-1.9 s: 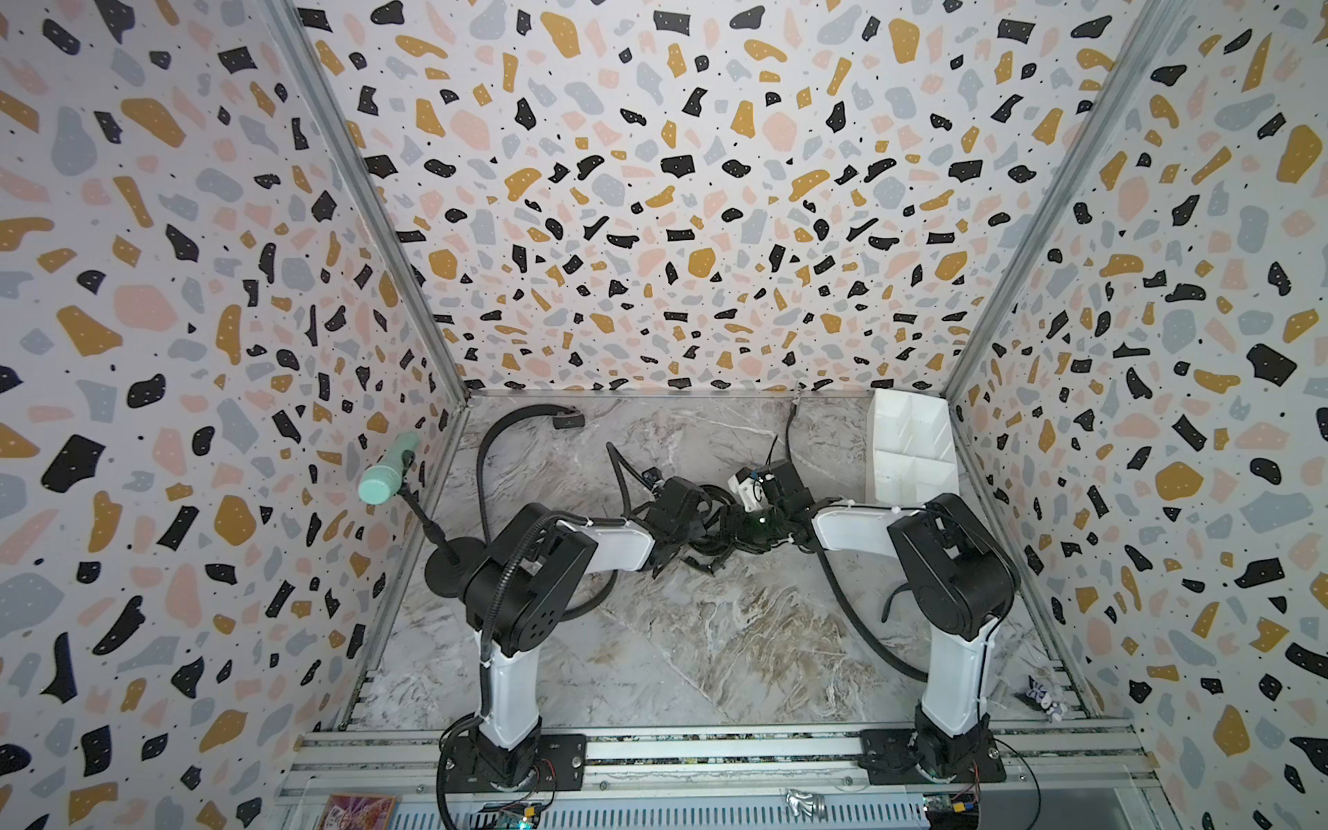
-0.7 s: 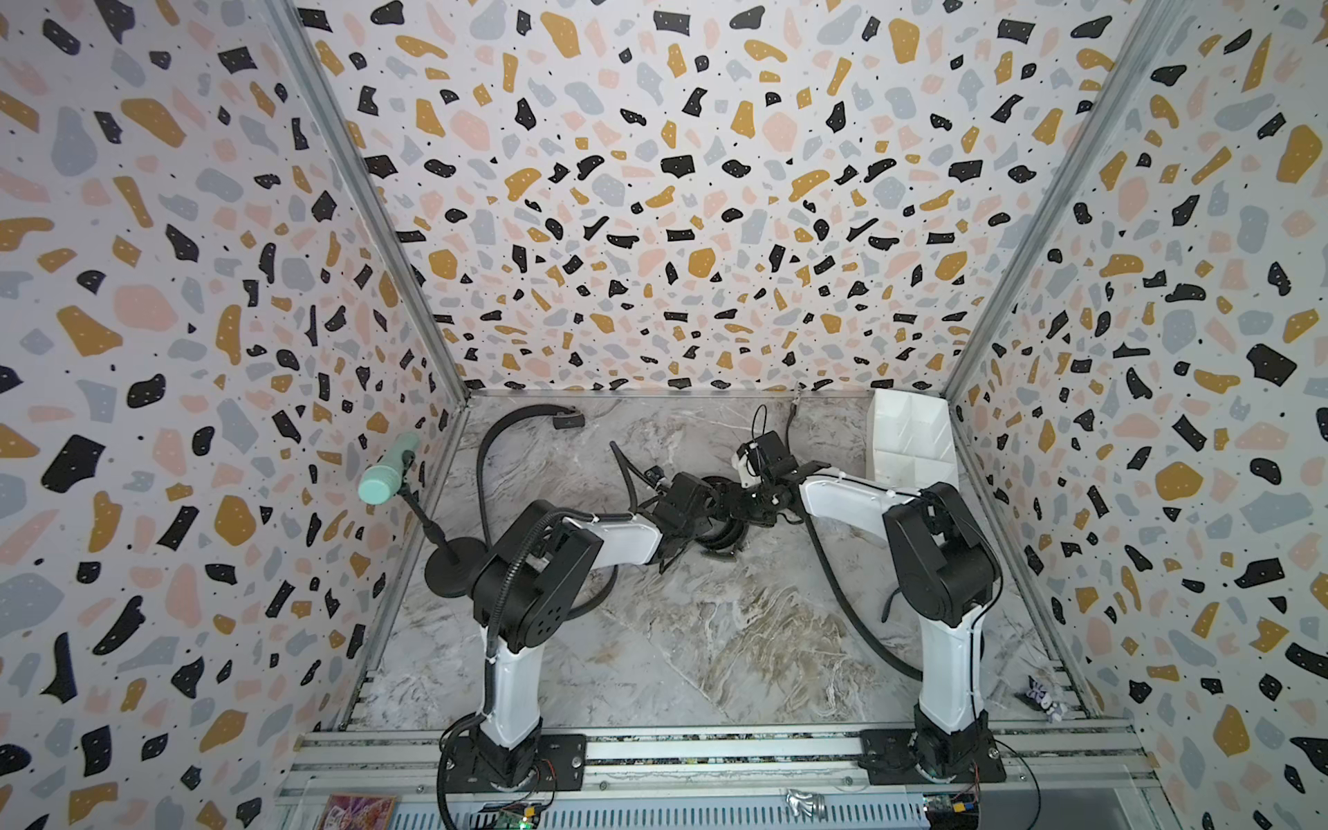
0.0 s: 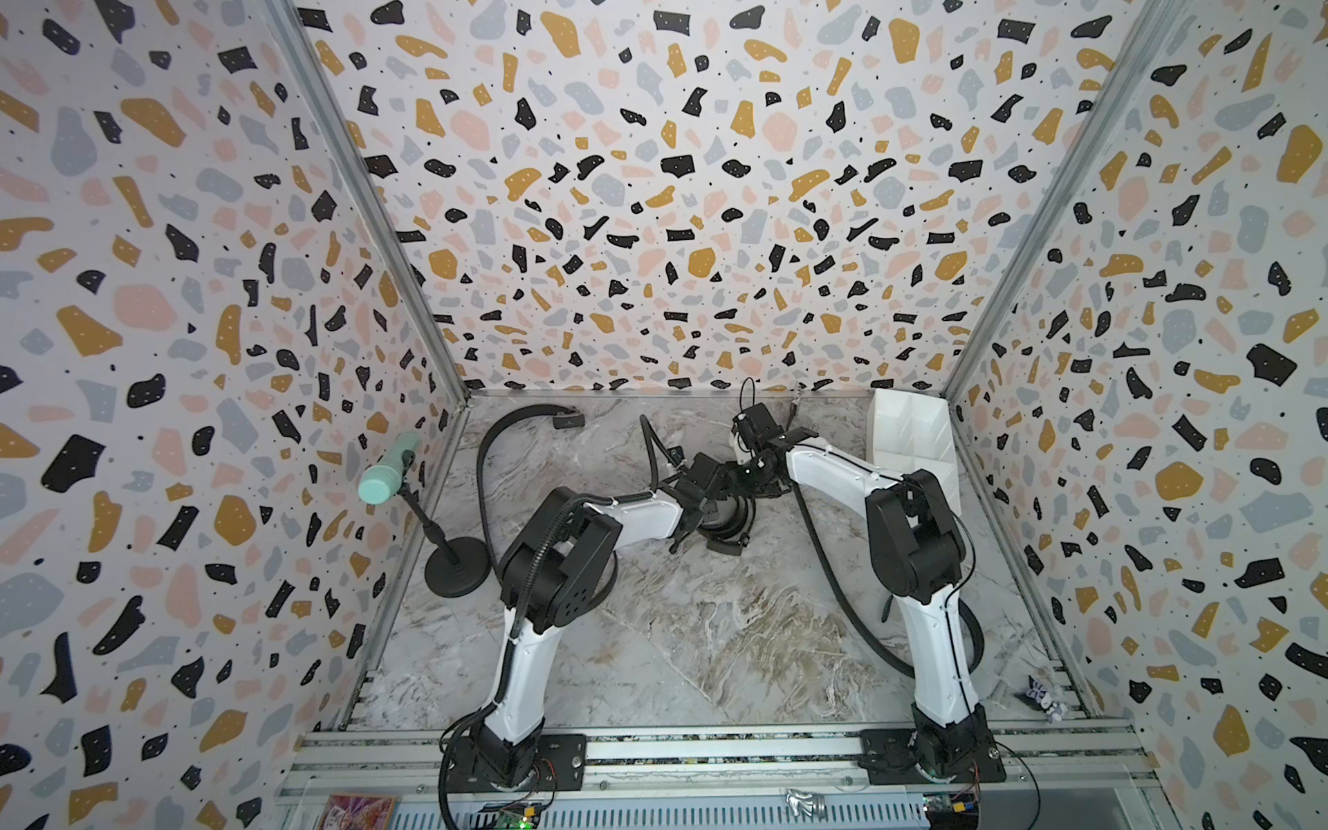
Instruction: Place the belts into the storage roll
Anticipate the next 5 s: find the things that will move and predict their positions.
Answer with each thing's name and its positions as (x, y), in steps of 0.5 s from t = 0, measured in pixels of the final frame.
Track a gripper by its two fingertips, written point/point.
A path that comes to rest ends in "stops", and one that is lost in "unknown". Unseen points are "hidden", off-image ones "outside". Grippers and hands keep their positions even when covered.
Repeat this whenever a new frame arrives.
left gripper: (724, 519)/(737, 506) (721, 522)/(734, 509) (715, 528)/(728, 514) (715, 550)/(726, 535) (719, 569)/(729, 556) (718, 571)/(729, 558) (703, 571)/(714, 558) (695, 569)/(708, 558) (695, 570)/(708, 560) (688, 574)/(701, 565) (680, 580)/(693, 571)

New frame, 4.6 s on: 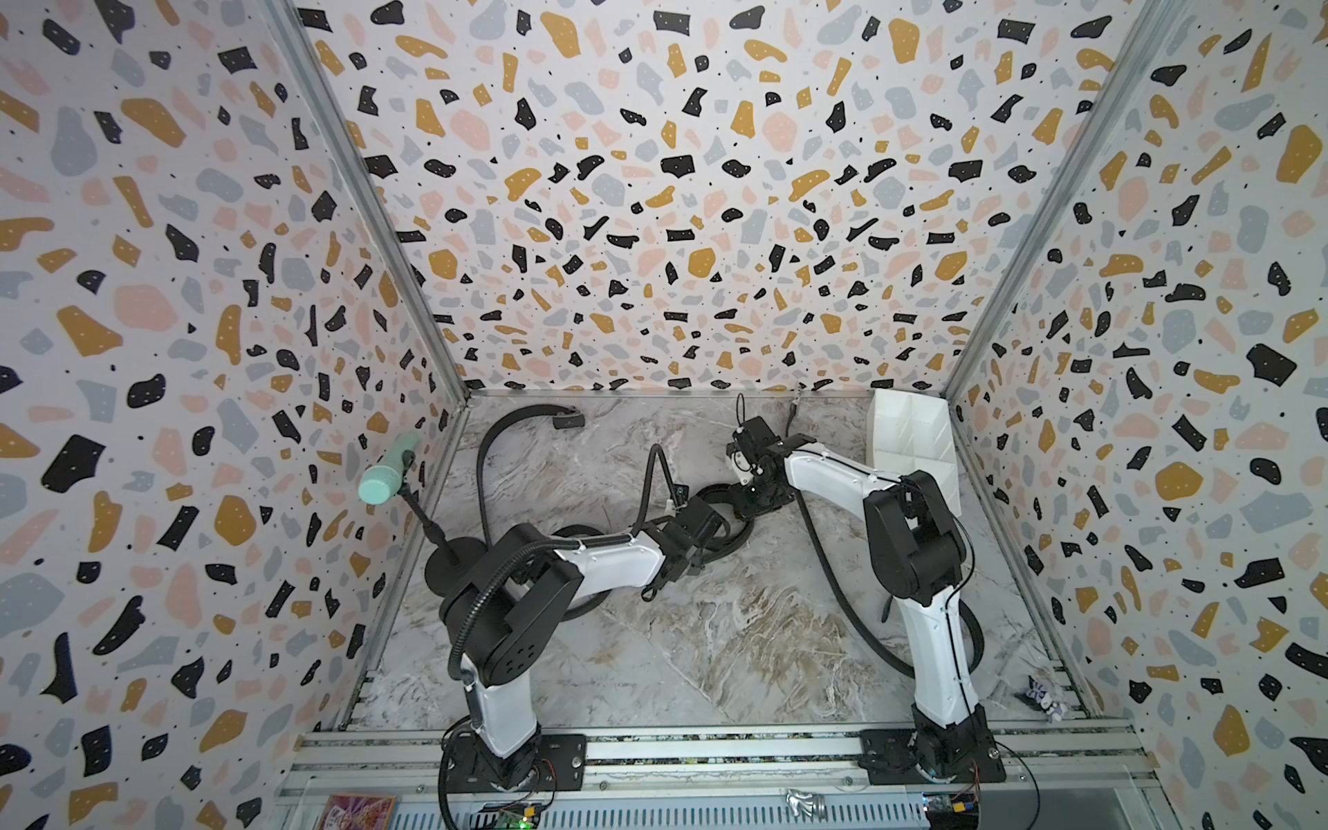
coiled black belt: (720, 523) (722, 531) (718, 535) (715, 539) (714, 539) (714, 539) (714, 536) (715, 530) (723, 524) (739, 517) (747, 513)
left gripper: (687, 575)/(699, 566) (678, 581)/(691, 573) (675, 580)/(687, 571) (664, 575)/(678, 566) (666, 569)/(688, 559) (686, 584)/(706, 567) (690, 599)/(707, 580) (685, 599)/(701, 583) (673, 598)/(686, 581) (658, 600)/(670, 583) (647, 598)/(660, 581)
right gripper: (743, 498)/(753, 510) (745, 500)/(755, 515) (742, 508)/(753, 521) (741, 514)/(751, 526) (741, 515)/(751, 527) (741, 514)/(751, 526) (741, 509)/(751, 522) (743, 505)/(754, 518) (755, 501)/(766, 514) (766, 498)/(778, 508) (776, 494)/(789, 504)

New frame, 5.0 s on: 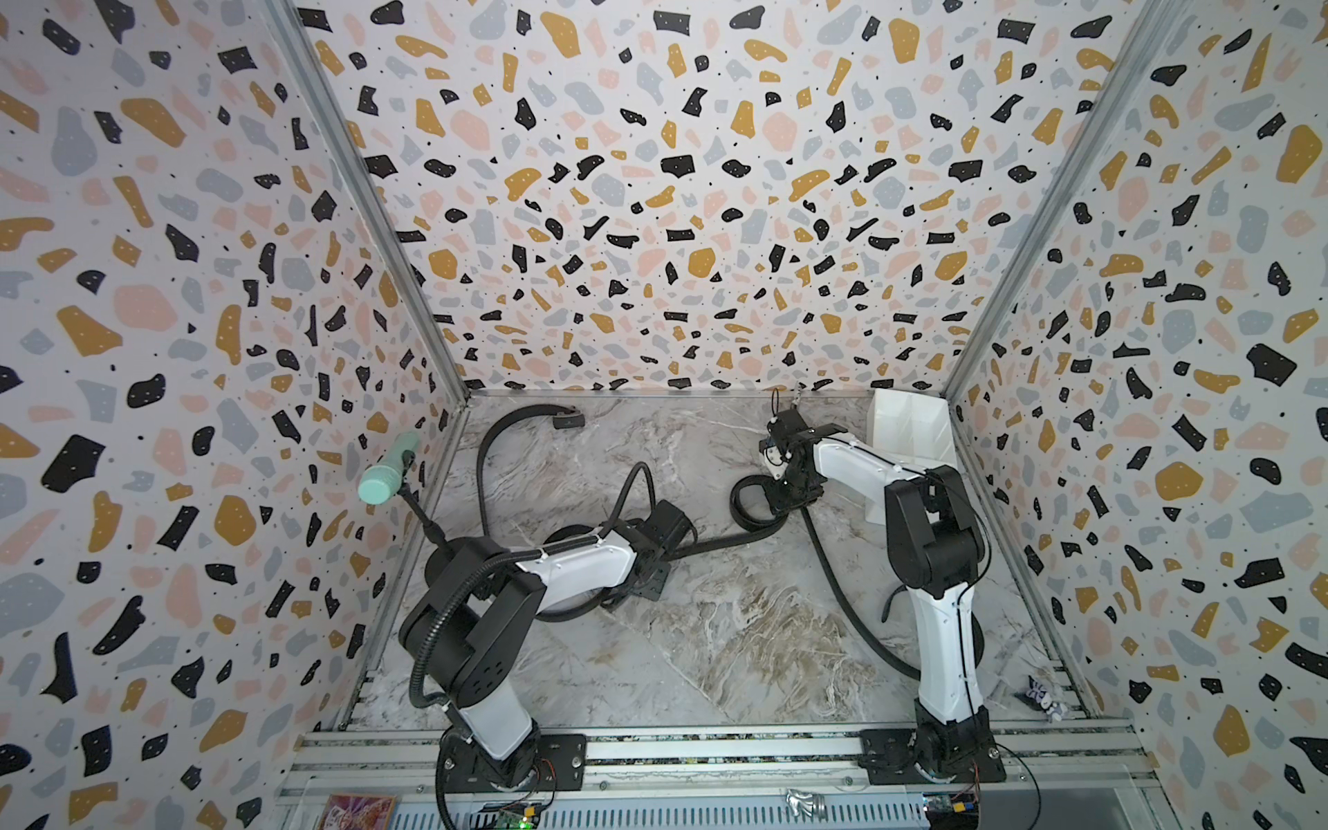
coiled black belt: (747, 513) (751, 523) (742, 524) (739, 525) (739, 525) (741, 525) (741, 525) (732, 537) (719, 556) (711, 564) (708, 571)
left gripper: (647, 598)/(660, 581) (666, 569)/(678, 554) (690, 524)/(702, 510) (691, 535)/(703, 519) (710, 561)/(717, 539) (732, 544)/(738, 522) (738, 536)/(743, 518) (728, 548)/(736, 531) (708, 572)/(721, 555) (700, 579)/(715, 563) (694, 581)/(711, 566)
right gripper: (776, 494)/(789, 504) (768, 498)/(782, 508) (759, 510)/(772, 520) (755, 515)/(768, 525) (755, 515)/(768, 525) (755, 515)/(768, 525) (755, 516)/(768, 527) (746, 489)/(755, 504) (731, 443)/(735, 464) (712, 477)/(723, 496) (732, 517)/(740, 537)

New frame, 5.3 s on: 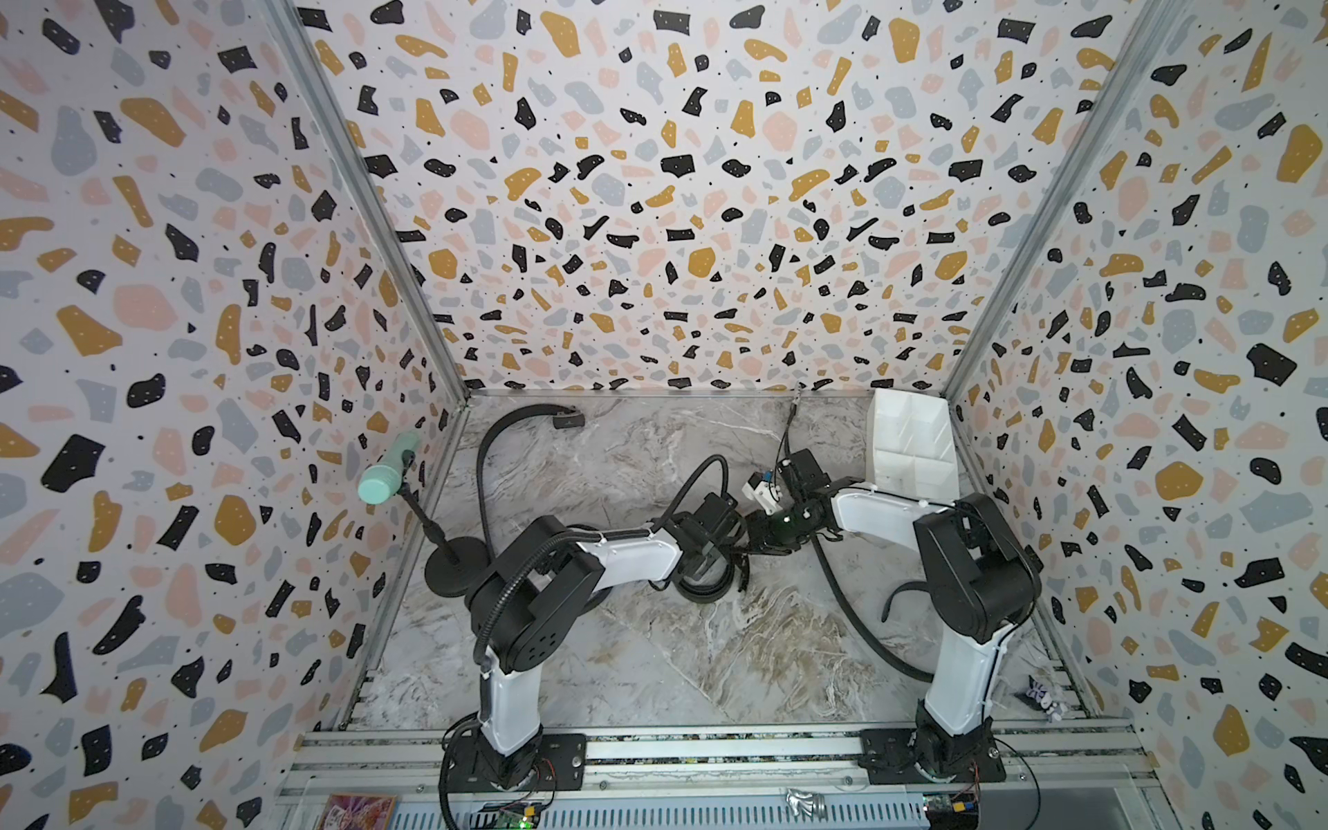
coiled black belt: (708, 569) (705, 569) (705, 569) (705, 569) (705, 569) (705, 569) (701, 562) (697, 555) (693, 548) (705, 540) (710, 537)
left gripper: (703, 577)/(720, 562) (703, 577)/(720, 562) (715, 564)/(733, 551) (733, 560)/(751, 548) (737, 571)/(757, 566) (735, 569)/(757, 564) (728, 575)/(746, 564) (722, 582)/(735, 564) (716, 589)/(724, 564) stops
right gripper: (741, 531)/(747, 552) (741, 542)/(747, 564) (757, 535)/(762, 552) (774, 531)/(778, 544) (784, 558)/(784, 573) (784, 558)/(784, 573) (771, 548)/(772, 563) (758, 537)/(759, 553) (745, 527)/(747, 544) (736, 527)/(738, 548) (729, 530)/(731, 550)

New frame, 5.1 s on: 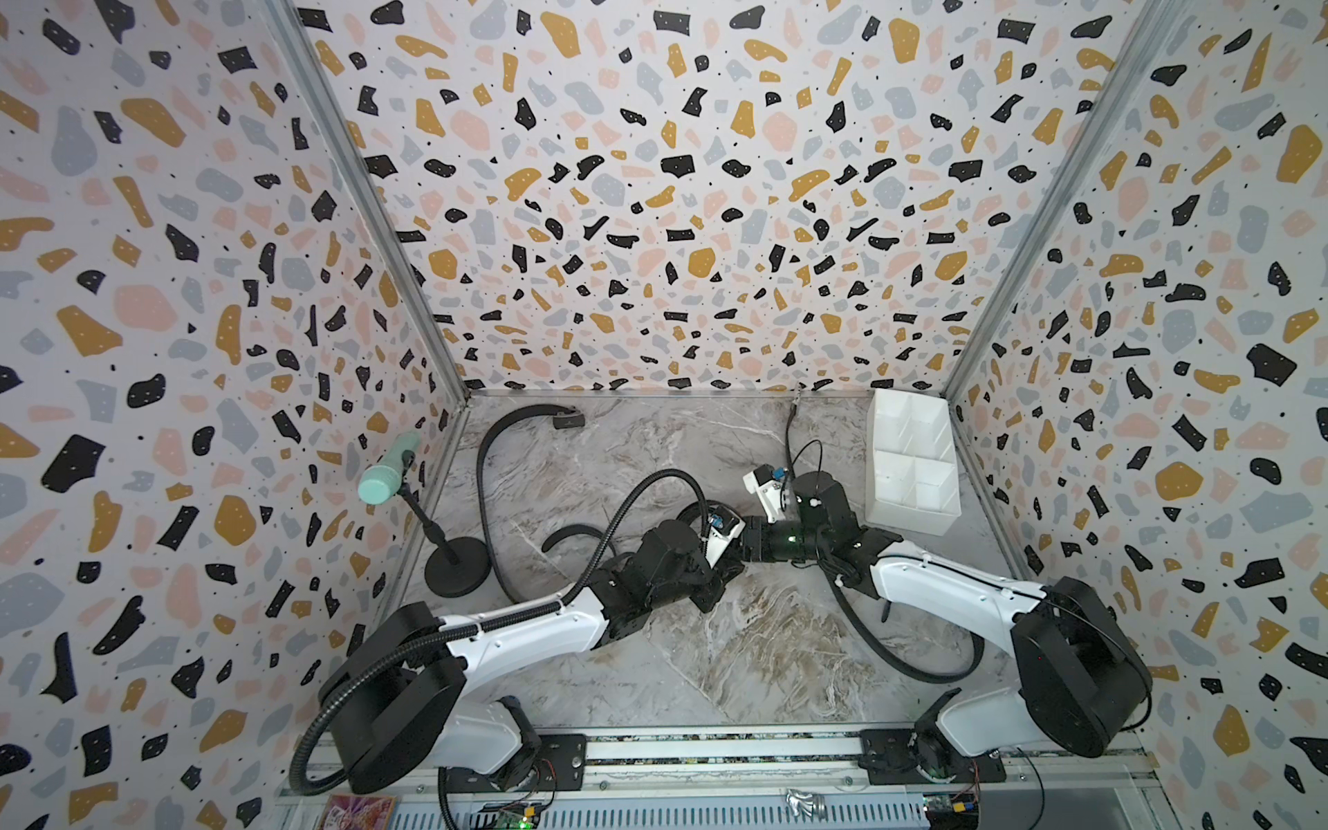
coiled black belt: (710, 537) (710, 537) (708, 542) (703, 544) (701, 544) (702, 543) (703, 542) (726, 534) (764, 511) (854, 471) (920, 464)
right gripper: (728, 531)/(730, 550) (726, 533)/(728, 550) (726, 535)/(728, 552) (722, 537)/(724, 554) (720, 538)/(722, 554) (718, 541)/(720, 556) (720, 540)/(722, 554) (740, 532)/(742, 547) (777, 510)/(779, 525) (865, 476)/(867, 490) (922, 464)/(924, 478)

